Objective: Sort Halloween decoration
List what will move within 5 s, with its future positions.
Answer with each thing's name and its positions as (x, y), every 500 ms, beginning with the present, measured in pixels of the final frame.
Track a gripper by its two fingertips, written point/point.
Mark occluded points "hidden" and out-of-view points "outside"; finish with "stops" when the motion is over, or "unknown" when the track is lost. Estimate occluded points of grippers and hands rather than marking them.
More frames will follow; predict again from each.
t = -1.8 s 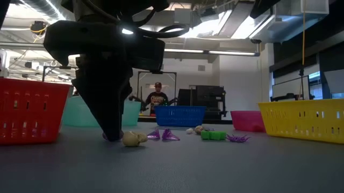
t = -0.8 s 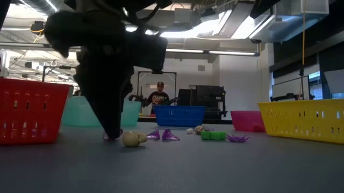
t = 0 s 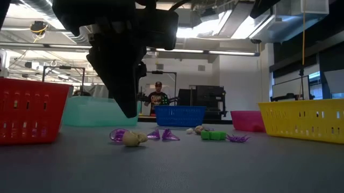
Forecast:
translucent purple ring: (120, 135) (120, 135) (119, 135) (119, 136) (108, 135) (92, 135) stops
robot's left gripper: (132, 116)/(130, 115) (130, 127)/(128, 126) (131, 132)/(129, 131) (120, 145)/(117, 145) (116, 146)/(116, 146) (116, 142)/(116, 142) (116, 126)/(115, 123) (98, 129)/(95, 126) (94, 133)/(92, 131) (91, 136)/(89, 136) (91, 136)/(90, 136)

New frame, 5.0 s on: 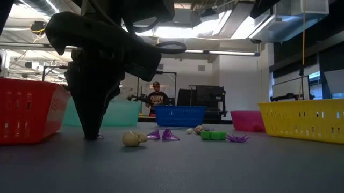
translucent purple ring: (94, 135) (90, 133) (98, 103) (93, 74) (47, 66) (28, 97) (26, 130) hidden hidden hidden hidden
beige toy skull: (199, 130) (199, 130) (199, 130) (199, 130) (199, 130) (199, 130) (199, 130) (199, 130) (199, 130) (206, 130) (212, 130)
robot's left gripper: (91, 136)/(90, 136) (86, 136)/(84, 135) (99, 122)/(97, 120) (93, 66)/(88, 57) (28, 67)/(18, 61) (29, 76)/(15, 71) (32, 72)/(7, 60) (141, 23)/(133, 12) (135, 55)/(128, 46) (131, 75)/(125, 66) (135, 71)/(130, 61)
robot's right gripper: (261, 10)/(253, 18) (261, 10)/(253, 18) (261, 10)/(253, 18) (261, 10)/(253, 18) (261, 10)/(253, 18) (261, 10)/(253, 18) (254, 2)/(246, 11) outside/(218, 1) (211, 60)/(203, 60) (210, 121)/(198, 117) (206, 137)/(195, 131)

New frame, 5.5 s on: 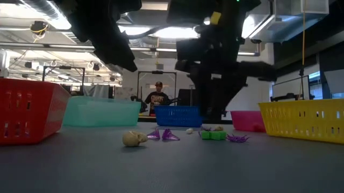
robot's right gripper: (214, 120)/(203, 116) (219, 118)/(211, 115) (225, 133)/(216, 130) (227, 137)/(219, 134) (225, 136)/(223, 136) (223, 121)/(221, 120) (246, 101)/(243, 101) (254, 98)/(252, 98) (250, 101)/(249, 101) (253, 101)/(244, 101) (258, 78)/(248, 80)

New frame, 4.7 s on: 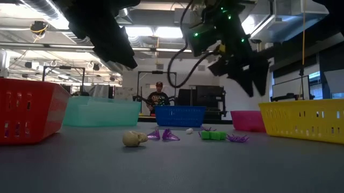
robot's right gripper: (263, 96)/(253, 97) (245, 63)/(235, 67) (201, 65)/(187, 67) (198, 122)/(184, 120) (195, 129)/(181, 125) (200, 137)/(186, 133) (201, 138)/(189, 135) (199, 138)/(195, 137) (200, 139)/(193, 137) (199, 137)/(190, 135) (201, 135)/(192, 133)

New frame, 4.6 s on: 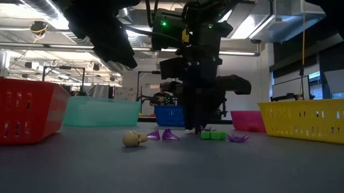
small white toy: (189, 131) (189, 131) (189, 131) (190, 131) (190, 131) (190, 131) (203, 91) (230, 76) (262, 49) (289, 54) (312, 80)
robot's left gripper: (136, 66)/(131, 55) (136, 67)/(132, 55) (137, 67)/(132, 55) (137, 66)/(132, 55) (137, 66)/(132, 55) (137, 66)/(132, 55) (144, 57)/(140, 43) (146, 54)/(142, 39) (146, 54)/(142, 39) (153, 46)/(150, 30) (163, 40)/(163, 25)
robot's right gripper: (199, 137)/(190, 135) (201, 135)/(193, 133) (198, 134)/(190, 132) (200, 136)/(192, 135) (198, 138)/(196, 138) (198, 135)/(195, 134) (211, 94)/(208, 95) (235, 76)/(234, 77) (254, 45)/(252, 46) (319, 62)/(316, 63) (333, 92)/(330, 92)

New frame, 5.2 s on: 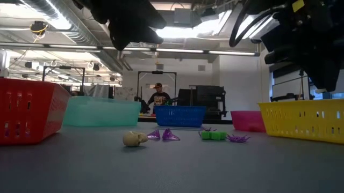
robot's left gripper: (163, 41)/(163, 26) (165, 77)/(165, 68) (165, 88)/(166, 81) (160, 122)/(161, 120) (157, 125)/(158, 123) (155, 128)/(155, 127) (155, 128)/(155, 127) (156, 132)/(155, 132) (158, 144)/(158, 146) stops
robot's right gripper: (332, 92)/(330, 92) (338, 92)/(320, 94) (339, 92)/(318, 94) (336, 92)/(316, 94) stops

